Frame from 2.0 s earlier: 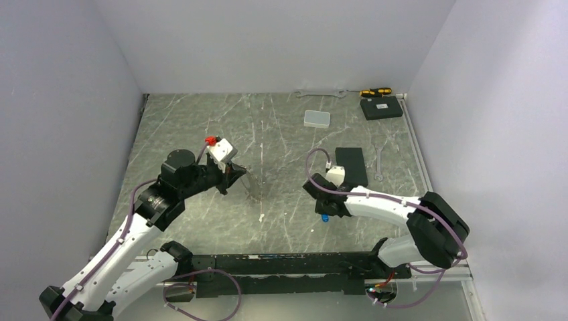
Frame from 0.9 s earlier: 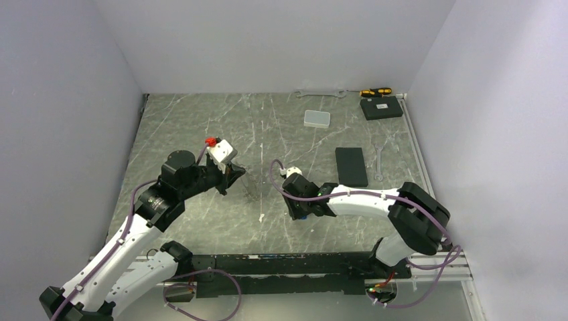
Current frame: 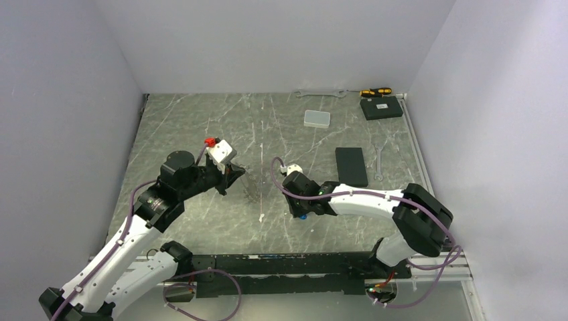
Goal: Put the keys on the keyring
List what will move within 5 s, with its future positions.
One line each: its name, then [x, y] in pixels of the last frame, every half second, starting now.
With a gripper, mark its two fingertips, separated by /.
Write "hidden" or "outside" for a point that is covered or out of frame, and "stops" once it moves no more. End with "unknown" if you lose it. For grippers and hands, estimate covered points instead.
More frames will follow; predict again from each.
blue-headed key: [303, 215] [303, 215] [303, 215] [302, 215] [294, 207] [287, 189] [287, 185] [284, 182] [277, 182] [273, 187] [269, 186]
metal keyring with plate: [250, 184] [250, 184] [250, 184] [250, 184] [250, 185] [249, 187] [249, 184] [253, 186] [258, 189] [261, 192] [263, 197]
robot's left gripper: [244, 170]/[244, 170] [244, 170]/[244, 170] [244, 170]/[244, 170] [244, 170]/[244, 170] [243, 171]/[243, 171] [243, 172]/[243, 172] [242, 167]/[242, 167] [248, 165]/[248, 165] [256, 168]/[256, 168] [258, 173]/[258, 173] [256, 176]/[256, 176]
robot's right gripper: [291, 211]/[295, 209] [292, 210]/[295, 209] [292, 211]/[295, 209] [294, 210]/[294, 210] [294, 203]/[294, 203] [288, 184]/[288, 184] [288, 181]/[288, 181] [286, 176]/[287, 176] [277, 177]/[277, 177] [273, 183]/[273, 183] [270, 182]/[270, 182]

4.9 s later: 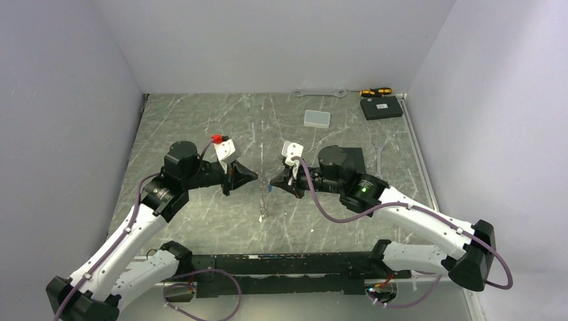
blue-headed key: [270, 186] [263, 186] [260, 178] [266, 173] [271, 167] [268, 169] [262, 175] [257, 180] stops
metal keyring with plate: [264, 198] [256, 190] stops
robot's right gripper: [270, 182]/[271, 182] [264, 180]/[264, 180] [259, 173]/[259, 172] [265, 169]/[265, 169] [276, 158]/[276, 158] [265, 165]/[265, 165] [258, 173]/[258, 173] stops

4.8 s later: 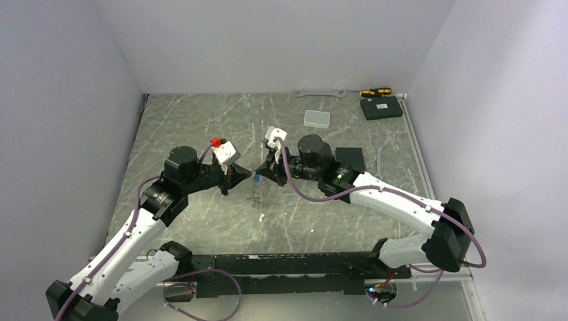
blue-headed key: [257, 176] [257, 175] [257, 173] [257, 175] [258, 180] [257, 186] [260, 188] stops
robot's right gripper: [257, 170]/[257, 170] [258, 168]/[258, 168] [259, 167]/[259, 167] [258, 170]/[259, 169] [257, 173]/[261, 166] [262, 184]/[265, 173] [260, 187]/[261, 177] [258, 186]/[258, 181] stops

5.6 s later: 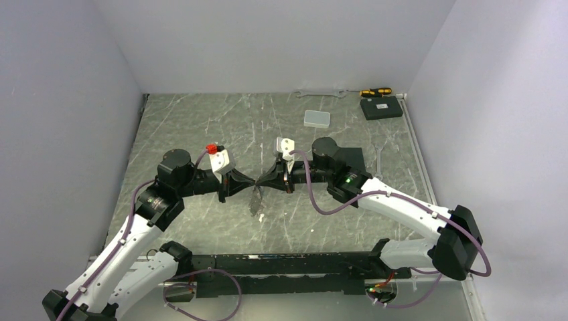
blue-headed key: [261, 191] [267, 191] [271, 195] [271, 200] stops
metal keyring with plate: [257, 200] [262, 199] [265, 202] [267, 205] [266, 207] stops
robot's left gripper: [255, 182]/[255, 182] [254, 179]/[256, 186] [259, 182]/[260, 188] [264, 189]/[265, 193] [265, 190]/[266, 192] [261, 184]/[262, 190] [264, 186]/[264, 191] [263, 184]/[265, 192] [264, 186]/[265, 193] [266, 192]/[266, 193] [266, 191]/[266, 191]
robot's right gripper: [257, 182]/[257, 182] [267, 182]/[267, 181] [269, 188]/[269, 187] [268, 192]/[268, 191] stops

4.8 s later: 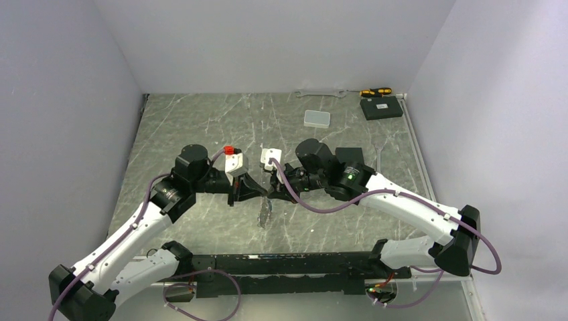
blue-headed key: [270, 204] [267, 197] [269, 196] [270, 199] [267, 197] [267, 196] [268, 194] stops
robot's left gripper: [266, 192]/[266, 192] [265, 186]/[265, 186] [263, 186]/[263, 186] [263, 184]/[263, 184] [263, 182]/[263, 182] [263, 182]/[263, 182] [263, 181]/[263, 181] [263, 182]/[263, 182] [264, 182]/[264, 182] [264, 181]/[264, 181] [262, 174]/[263, 185]
robot's right gripper: [267, 196]/[267, 195] [267, 195]/[268, 184] [270, 189]/[271, 179] [266, 193]/[266, 185] [265, 191]/[265, 184] [265, 186]/[265, 181] [265, 184]/[265, 179] [268, 191]/[269, 179] [272, 188]/[273, 177] [267, 182]/[267, 181] [267, 183]/[267, 183]

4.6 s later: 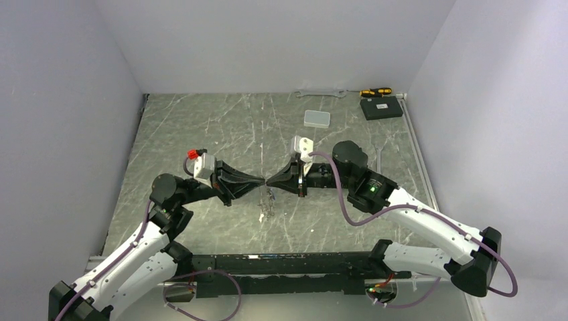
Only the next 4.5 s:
metal keyring with plate: [267, 202] [266, 202] [271, 201] [269, 204] [270, 204] [270, 205] [269, 204] [264, 203] [259, 203] [254, 202]
robot's left gripper: [264, 181]/[264, 181] [260, 172]/[263, 186] [253, 172]/[256, 184] [261, 180]/[262, 187] [266, 183]/[266, 186] [270, 188]/[270, 188] [266, 184]/[266, 184] stops
robot's right gripper: [267, 182]/[267, 181] [268, 183]/[268, 183] [270, 182]/[270, 182] [270, 187]/[270, 187] [270, 187]/[270, 187] [271, 188]/[271, 187] [269, 189]/[271, 180] [272, 187]/[273, 179] [264, 192]/[265, 182] [260, 192]/[261, 182]

